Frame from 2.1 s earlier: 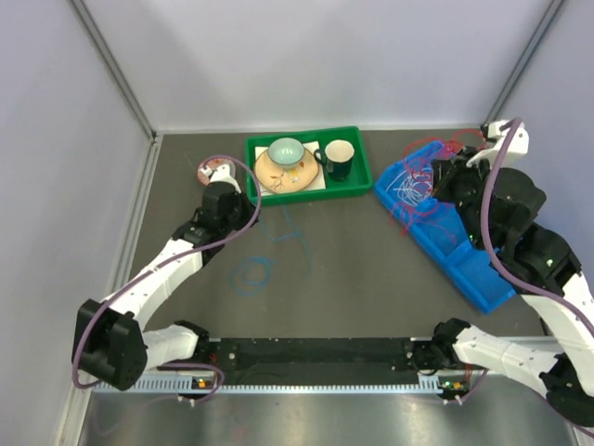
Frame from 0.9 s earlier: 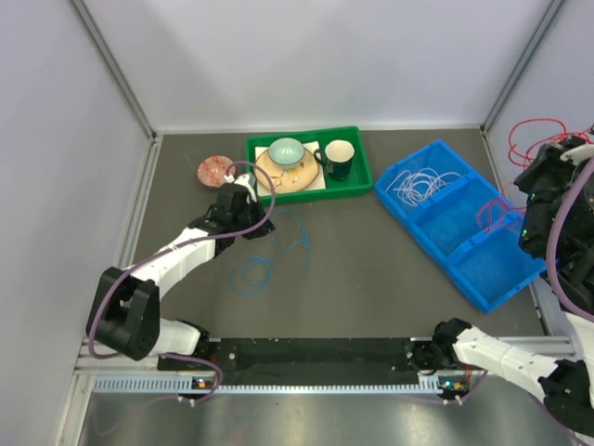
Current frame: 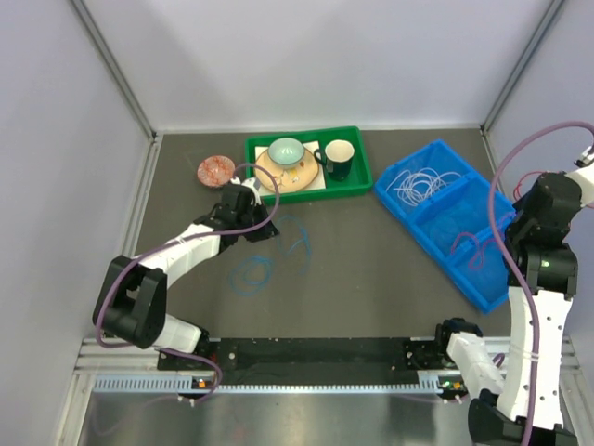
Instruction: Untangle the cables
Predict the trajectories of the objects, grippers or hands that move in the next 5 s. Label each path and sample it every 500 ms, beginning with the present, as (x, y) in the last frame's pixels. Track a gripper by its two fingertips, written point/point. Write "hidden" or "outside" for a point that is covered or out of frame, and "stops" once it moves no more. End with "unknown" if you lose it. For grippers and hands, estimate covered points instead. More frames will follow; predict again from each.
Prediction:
red cable: (510, 224) (510, 220) (512, 225) (506, 244) (493, 267) (496, 267) stops
robot's right gripper: (547, 194)/(547, 194) (546, 189)/(546, 189) (563, 191)/(563, 191) (531, 216)/(531, 216) (504, 217)/(527, 244) (453, 211)/(478, 228) (457, 253)/(473, 270) (457, 257)/(466, 268) (457, 259)/(462, 265) (459, 263)/(460, 264) (464, 251)/(464, 251)

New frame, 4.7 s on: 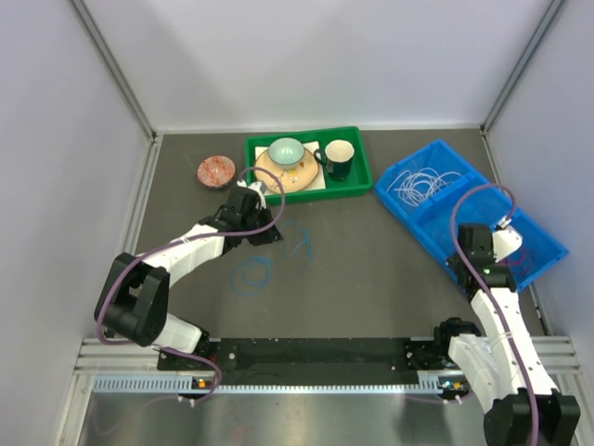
blue cable: (271, 257) (271, 257) (271, 257) (270, 257) (275, 260) (274, 261) (273, 262) (274, 263) (292, 246) (343, 203) (416, 203)
robot's left gripper: (282, 238)/(282, 238) (281, 238)/(281, 238) (281, 238)/(281, 238) (274, 237)/(274, 237) (233, 258)/(260, 247) (201, 238)/(227, 219) (186, 218)/(208, 195) (178, 233)/(197, 208) (181, 232)/(199, 208) (188, 234)/(205, 210) (193, 233)/(210, 210)
robot's right gripper: (460, 263)/(460, 263) (477, 238)/(477, 238) (509, 249)/(510, 250) (486, 214)/(512, 240) (405, 206)/(437, 216) (292, 255)/(319, 242) (251, 268)/(275, 251) (261, 271)/(273, 262) (281, 258)/(281, 258) (351, 187)/(351, 187) (436, 181)/(436, 181)

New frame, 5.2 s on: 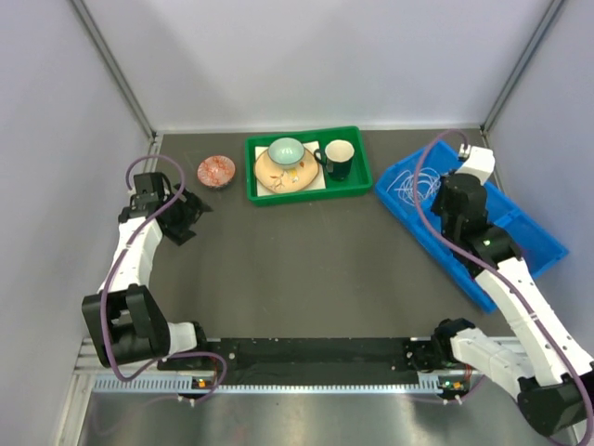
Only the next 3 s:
blue cable: (444, 210) (451, 224) stops
robot's left gripper: (194, 233)/(211, 210) (200, 235)/(216, 212) (205, 237)/(222, 215) (207, 237)/(225, 216) (213, 233)/(233, 214) (234, 226)/(261, 218) (236, 207)/(267, 205)
robot's right gripper: (447, 191)/(447, 191) (468, 205)/(468, 205) (459, 219)/(459, 219) (458, 199)/(471, 209) (461, 199)/(481, 213) (432, 199)/(462, 213) (396, 220)/(429, 226)

